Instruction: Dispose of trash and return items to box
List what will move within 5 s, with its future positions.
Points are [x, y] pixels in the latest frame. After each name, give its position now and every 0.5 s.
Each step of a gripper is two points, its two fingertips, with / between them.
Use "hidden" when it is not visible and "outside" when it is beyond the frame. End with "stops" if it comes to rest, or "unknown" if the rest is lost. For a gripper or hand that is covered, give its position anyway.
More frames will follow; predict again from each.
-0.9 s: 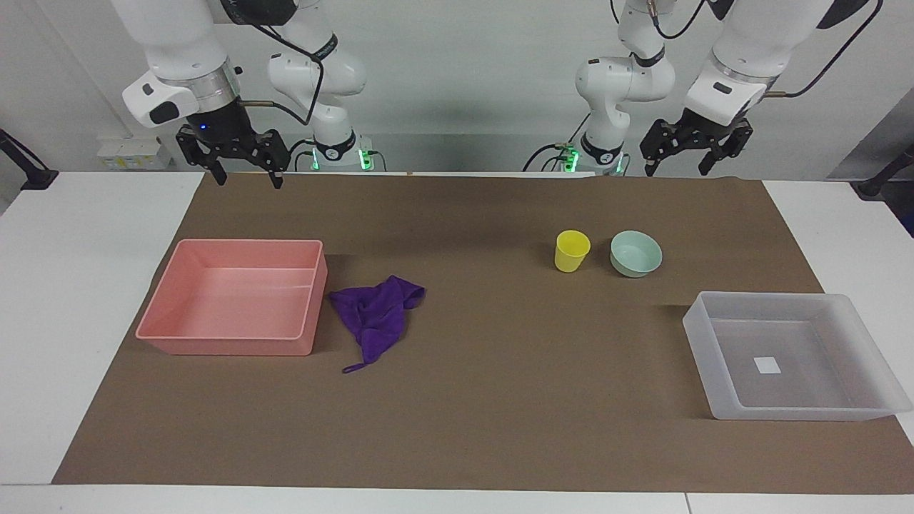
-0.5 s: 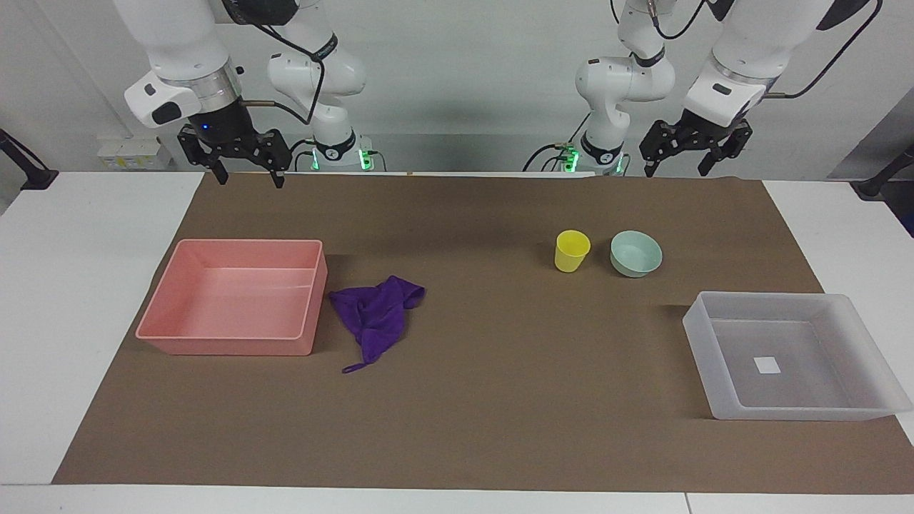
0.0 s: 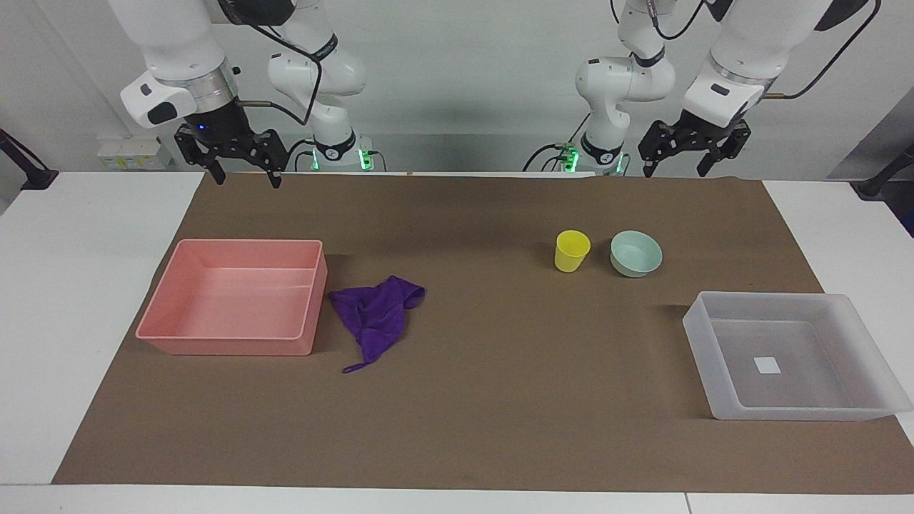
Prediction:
purple cloth: [376, 316] [376, 316] [376, 316] [376, 316] [376, 316] [376, 316] [376, 316] [373, 318] [361, 307] [280, 271] [263, 272]
pale green bowl: [636, 253] [636, 253] [636, 253] [636, 253] [636, 253] [636, 253] [636, 253] [636, 251] [657, 241] [778, 289] [777, 332]
robot's left gripper: [651, 173]/[700, 172] [651, 173]/[701, 172] [652, 174]/[701, 172] [670, 189]/[717, 184] [675, 221]/[717, 219] [644, 247]/[680, 247] [641, 252]/[667, 252] [656, 253]/[657, 253] [718, 234]/[720, 234] [804, 294]/[805, 294] [797, 346]/[798, 346]
robot's right gripper: [223, 179]/[275, 183] [223, 179]/[274, 183] [229, 194]/[280, 198] [294, 231]/[341, 236] [343, 274]/[386, 281] [353, 294]/[391, 302] [356, 307]/[391, 313] [367, 308]/[374, 309] [338, 270]/[343, 271] [267, 253]/[271, 255] [247, 252]/[260, 260]

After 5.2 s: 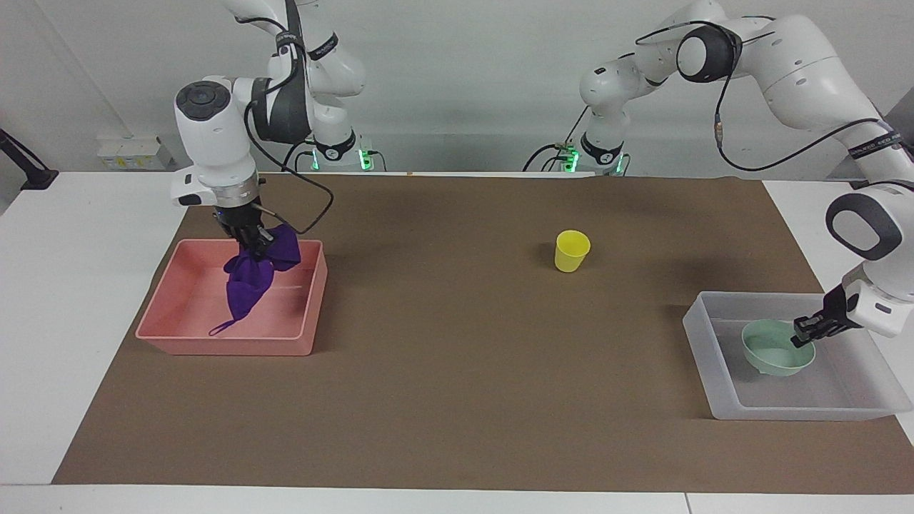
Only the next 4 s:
purple cloth: [257, 273] [276, 301] stops
yellow cup: [571, 250] [571, 250] [571, 250] [571, 250] [571, 250] [580, 251] [632, 258] [738, 281] [765, 335]
robot's left gripper: [790, 348]/[792, 348] [789, 348]/[817, 345] [705, 264]/[750, 267] [598, 235]/[637, 244] [579, 254]/[602, 258] [589, 259]/[590, 260] [702, 259]/[704, 259] [796, 319]/[797, 318] [784, 340]/[788, 339]
robot's right gripper: [236, 249]/[260, 261] [228, 218]/[273, 230] [234, 201]/[283, 210] stops

